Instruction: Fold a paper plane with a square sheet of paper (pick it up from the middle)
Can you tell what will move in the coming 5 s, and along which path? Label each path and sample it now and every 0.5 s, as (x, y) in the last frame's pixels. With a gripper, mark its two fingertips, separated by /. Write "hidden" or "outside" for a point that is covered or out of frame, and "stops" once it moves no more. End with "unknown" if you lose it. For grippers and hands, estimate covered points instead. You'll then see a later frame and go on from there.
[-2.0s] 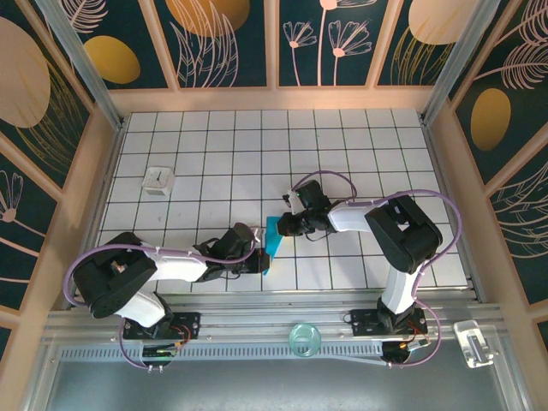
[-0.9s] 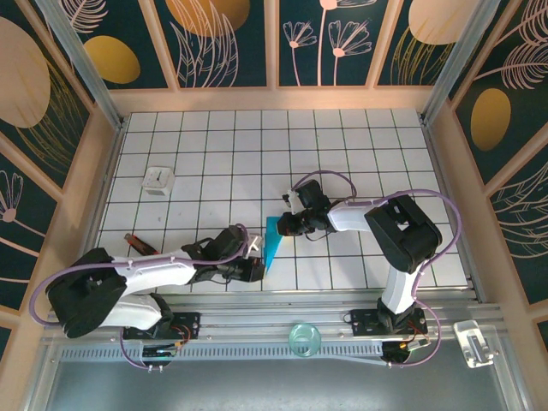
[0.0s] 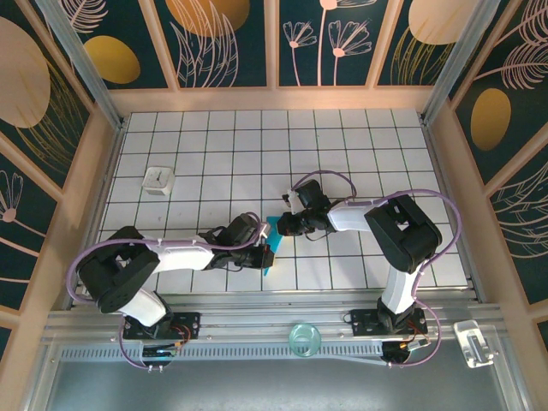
robot's left gripper: (272, 260)/(273, 260) (271, 263)/(271, 263) (269, 267)/(270, 267) (268, 273)/(268, 273) (272, 270)/(272, 270) (273, 263)/(273, 263) (270, 259)/(271, 259) (267, 263)/(268, 263) stops
robot's right gripper: (279, 230)/(279, 230) (279, 231)/(279, 231) (279, 230)/(279, 230) (279, 230)/(279, 230) (279, 230)/(279, 230) (279, 230)/(279, 230) (279, 230)/(279, 230) (279, 230)/(279, 230) (279, 228)/(280, 228) (279, 242)/(280, 242) (271, 252)/(271, 252)

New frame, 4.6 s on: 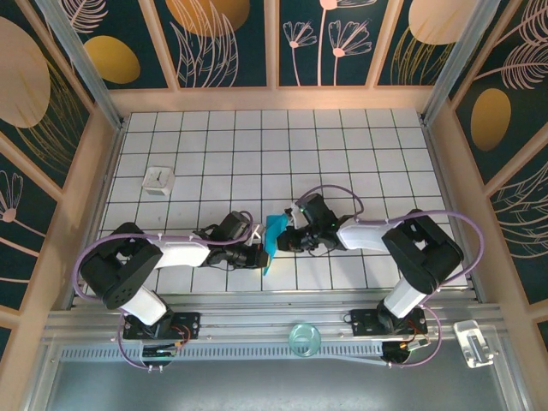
robot's right gripper: (277, 247)/(277, 247) (271, 253)/(271, 253) (271, 257)/(271, 257) (273, 251)/(273, 251) (275, 244)/(275, 244) (279, 231)/(279, 231) (285, 212)/(285, 212) (297, 215)/(297, 215) (279, 222)/(279, 222) (284, 213)/(284, 213) (298, 198)/(298, 198)

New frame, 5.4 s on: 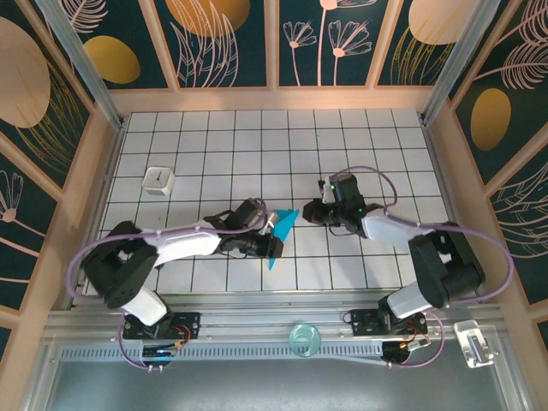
blue folded paper: (282, 232) (281, 232) (283, 232) (284, 230) (286, 229) (272, 218) (269, 222) (268, 225) (270, 227) (275, 230) (283, 232)
robot's left gripper: (272, 250)/(281, 252) (259, 238)/(266, 236) (270, 230)/(276, 228) (277, 227)/(284, 226) (285, 223)/(286, 223) (270, 210)/(271, 210) (268, 216)/(268, 216) (267, 217)/(268, 217) (267, 219)/(269, 218) (252, 218)/(262, 216) (263, 229)/(271, 225)
robot's right gripper: (303, 213)/(303, 213) (287, 229)/(289, 229) (291, 231)/(293, 231) (292, 233)/(293, 234) (293, 233)/(294, 233) (285, 226)/(295, 230) (273, 218)/(283, 224) (276, 219)/(283, 223) (282, 223)/(282, 223) (289, 223)/(289, 223) (291, 226)/(291, 226)

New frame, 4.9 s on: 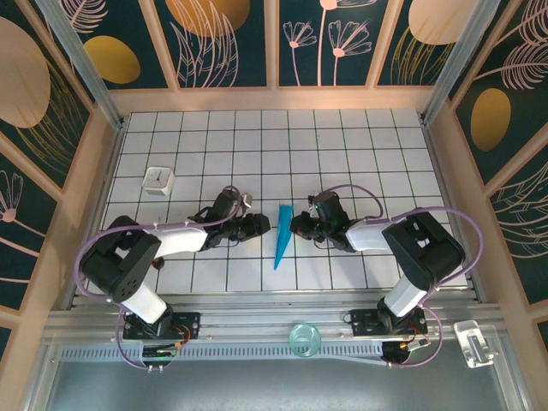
robot's left gripper: (260, 229)/(269, 226) (262, 223)/(270, 219) (273, 223)/(283, 221) (275, 224)/(275, 224) (269, 224)/(269, 224) (268, 225)/(270, 224) (267, 223)/(274, 219) (226, 192)/(245, 186) (142, 194)/(174, 183) stops
robot's right gripper: (291, 227)/(291, 227) (291, 226)/(291, 226) (291, 226)/(291, 226) (293, 225)/(293, 225) (297, 225)/(297, 225) (300, 223)/(300, 223) (299, 221)/(304, 223) (322, 188)/(340, 194) (381, 185)/(409, 197) (383, 184)/(411, 194) (376, 185)/(405, 193)

